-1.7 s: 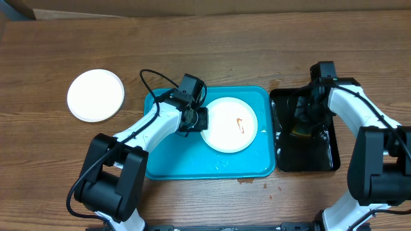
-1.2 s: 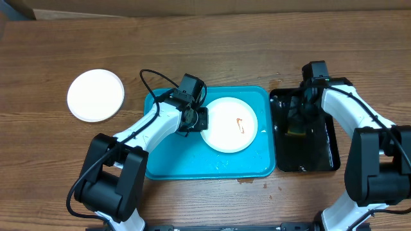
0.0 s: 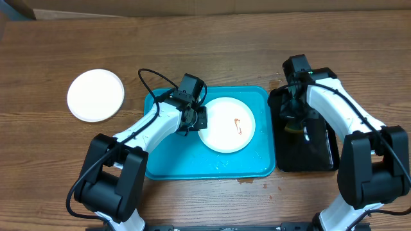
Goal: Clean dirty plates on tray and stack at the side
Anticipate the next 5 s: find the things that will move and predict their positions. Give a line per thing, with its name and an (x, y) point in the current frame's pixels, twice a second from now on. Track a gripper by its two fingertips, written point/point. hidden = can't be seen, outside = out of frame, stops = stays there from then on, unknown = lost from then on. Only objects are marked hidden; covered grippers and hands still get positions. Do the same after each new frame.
yellow and green sponge: (294, 126) (295, 131) (294, 133) (293, 133) (293, 133) (292, 134) (293, 134) (293, 133) (294, 133) (295, 133) (298, 130)
robot's right gripper: (298, 117)/(298, 117) (298, 119)/(298, 119) (285, 129)/(301, 131) (291, 137)/(291, 137) (285, 128)/(300, 130) (288, 122)/(302, 124) (297, 124)/(297, 124) (299, 118)/(299, 118) (292, 122)/(305, 123) (297, 127)/(297, 127) (301, 123)/(301, 123)

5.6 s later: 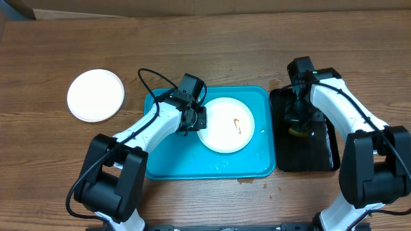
yellow and green sponge: (299, 130) (299, 127) (298, 120) (296, 117) (295, 116) (275, 116) (252, 119) (248, 123) (248, 127) (248, 130) (247, 130)
robot's right gripper: (301, 121)/(301, 121) (303, 117)/(303, 117) (300, 112)/(300, 112) (299, 110)/(299, 110) (298, 108)/(298, 108) (284, 104)/(284, 104) (251, 109)/(251, 109) (249, 115)/(249, 115) (249, 121)/(249, 121) (246, 123)/(246, 123) (244, 125)/(244, 125)

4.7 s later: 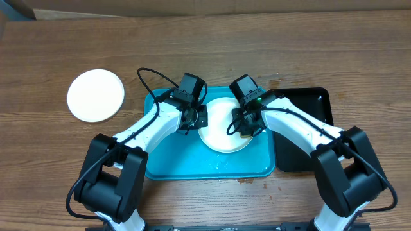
yellow and green sponge: (247, 130) (246, 130) (245, 130) (234, 126) (245, 112) (261, 106) (247, 112) (223, 121) (222, 117) (224, 116) (228, 116)
robot's right gripper: (244, 124)/(245, 124) (244, 125)/(245, 125) (243, 125)/(243, 125) (234, 127)/(235, 127) (234, 109)/(234, 109) (274, 105)/(274, 105) (231, 115)/(231, 115) (224, 122)/(224, 122) (223, 120)/(223, 120) (222, 115)/(222, 115) (223, 121)/(223, 121)

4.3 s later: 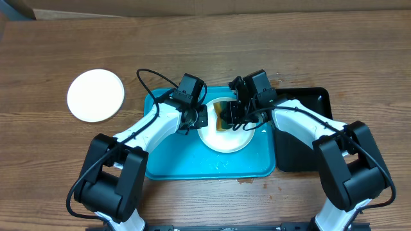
white plate: (226, 124) (226, 124) (226, 124) (227, 124) (227, 123) (227, 122) (227, 121) (227, 120) (226, 119) (238, 113) (258, 104)
yellow and green sponge: (222, 116) (226, 116) (230, 116) (234, 116) (258, 122) (282, 128) (296, 130) (297, 127) (298, 124) stops
robot's left gripper: (197, 120)/(198, 120) (197, 120)/(198, 120) (198, 120)/(198, 120) (198, 120)/(198, 120) (198, 120)/(199, 120) (196, 121)/(200, 120) (194, 122)/(202, 121) (194, 124)/(200, 124) (197, 126)/(197, 126) (198, 99)/(198, 99) (223, 92)/(224, 92)
robot's right gripper: (222, 116)/(223, 116) (222, 118)/(223, 118) (228, 119)/(228, 119) (237, 115)/(237, 115) (266, 97)/(266, 97) (297, 118)/(297, 118) (297, 112)/(312, 117) (313, 92)/(340, 108) stops

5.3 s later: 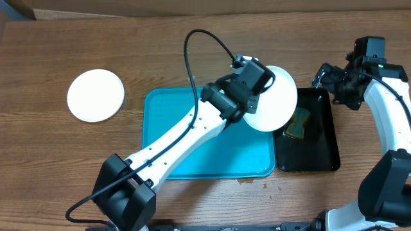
white plate: (270, 99) (280, 92) (290, 85) (289, 97) (281, 120) (281, 125) (281, 125) (281, 125) (281, 125) (282, 126) (279, 130)
yellow and green sponge: (298, 123) hidden hidden hidden hidden (313, 123) stops
robot's left gripper: (239, 91)/(239, 91) (262, 94)/(262, 94) (283, 87)/(283, 87) (286, 80)/(286, 80) (282, 84)/(282, 85) (234, 85)/(255, 89) (247, 113)/(264, 115) (251, 120)/(259, 120) (253, 119)/(258, 120) (254, 120)/(256, 120) (249, 118)/(250, 118)
robot's right gripper: (313, 83)/(340, 98) (361, 80)/(381, 105) (369, 83)/(389, 109) stops

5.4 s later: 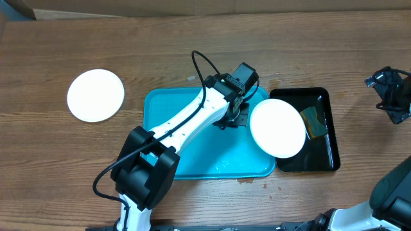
white plate: (277, 128) (281, 129) (284, 130) (284, 133) (280, 135) (306, 112) (320, 93) (283, 90) (214, 78) (134, 70) (100, 84)
robot's left gripper: (232, 122)/(232, 122) (225, 120)/(243, 122) (247, 113)/(266, 116) (254, 126)/(267, 129) (250, 124)/(250, 124) (257, 92)/(257, 92) (302, 87)/(302, 87) (266, 85)/(266, 85) (182, 71)/(182, 71) (81, 88)/(81, 88) (63, 106)/(63, 105)

